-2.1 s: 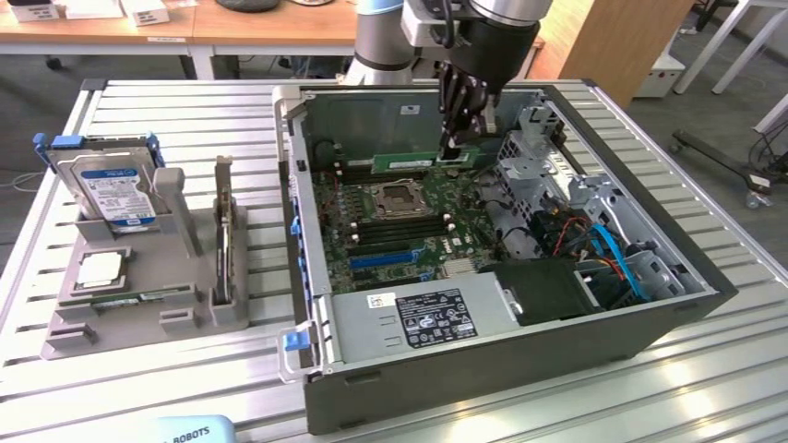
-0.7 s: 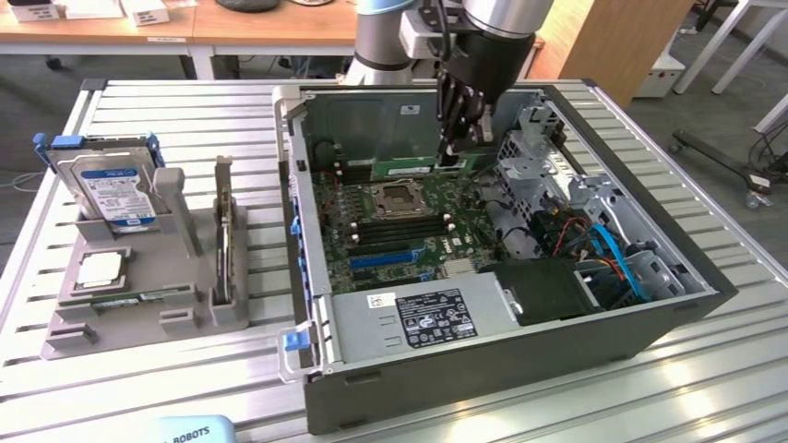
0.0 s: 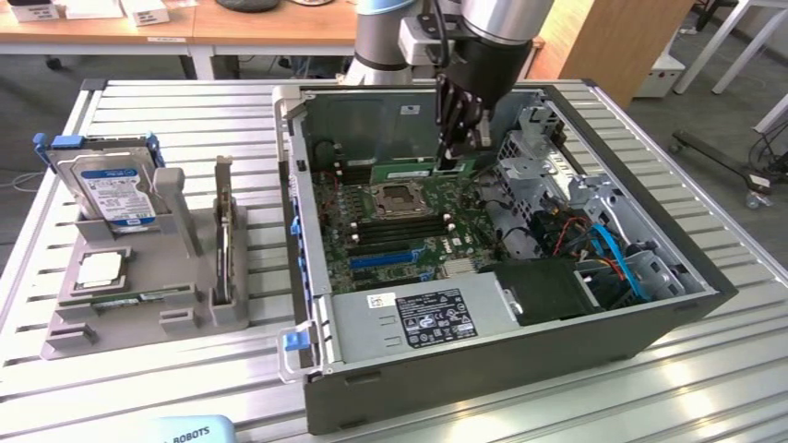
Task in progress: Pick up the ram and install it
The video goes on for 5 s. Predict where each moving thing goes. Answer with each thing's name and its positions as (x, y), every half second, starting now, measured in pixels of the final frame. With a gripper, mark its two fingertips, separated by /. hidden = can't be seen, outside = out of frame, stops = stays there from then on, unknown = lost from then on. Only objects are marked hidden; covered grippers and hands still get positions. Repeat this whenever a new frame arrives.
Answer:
green RAM stick: (422, 170) (422, 173) (421, 176) (420, 179) (419, 182) (418, 186) (417, 188) (417, 191) (415, 194) stops
gripper: (443, 165)/(443, 166) (442, 168)/(442, 169) (441, 171)/(441, 172) (440, 174)/(441, 175) (439, 176)/(440, 177) (438, 180)/(438, 181) (437, 183)/(437, 184) (436, 186)/(436, 187) (435, 188)/(436, 189) stops

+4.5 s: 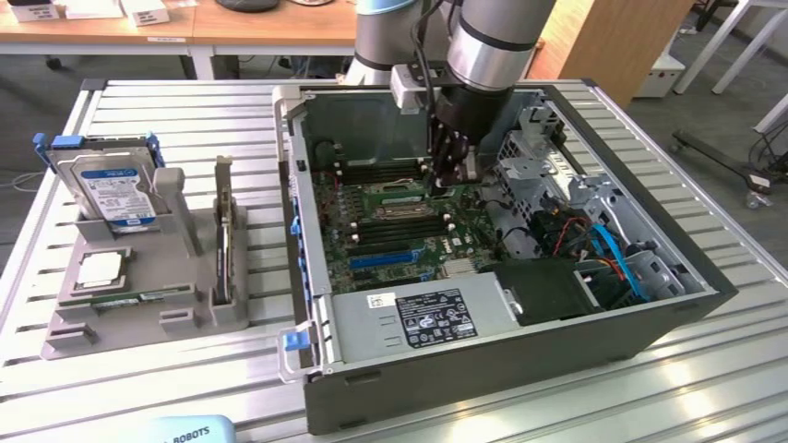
green RAM stick: (414, 197) (413, 200) (413, 202) (412, 204) (412, 205) (411, 206) (411, 208) (411, 209) (410, 212) (409, 216) (408, 219)
gripper: (434, 191)/(434, 192) (433, 194)/(433, 195) (432, 196)/(432, 197) (431, 199)/(432, 200) (431, 199)/(432, 200) (432, 200)/(432, 201) (433, 202)/(433, 203) (433, 202)/(433, 203) (432, 206)/(432, 207) (430, 210)/(431, 211) (429, 213)/(430, 214)

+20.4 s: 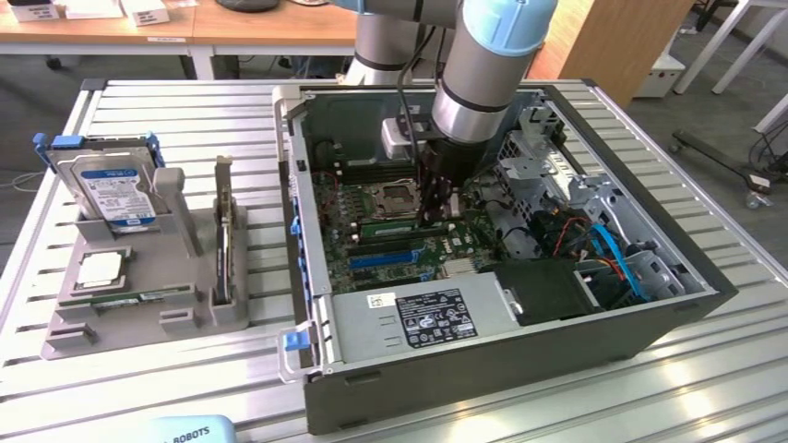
gripper: (423, 222)/(424, 223) (423, 223)/(423, 224) (423, 223)/(424, 224) (422, 221)/(424, 226) (423, 220)/(424, 225) (424, 215)/(426, 220) (425, 211)/(427, 216) (426, 206)/(428, 211) (428, 202)/(430, 207) stops

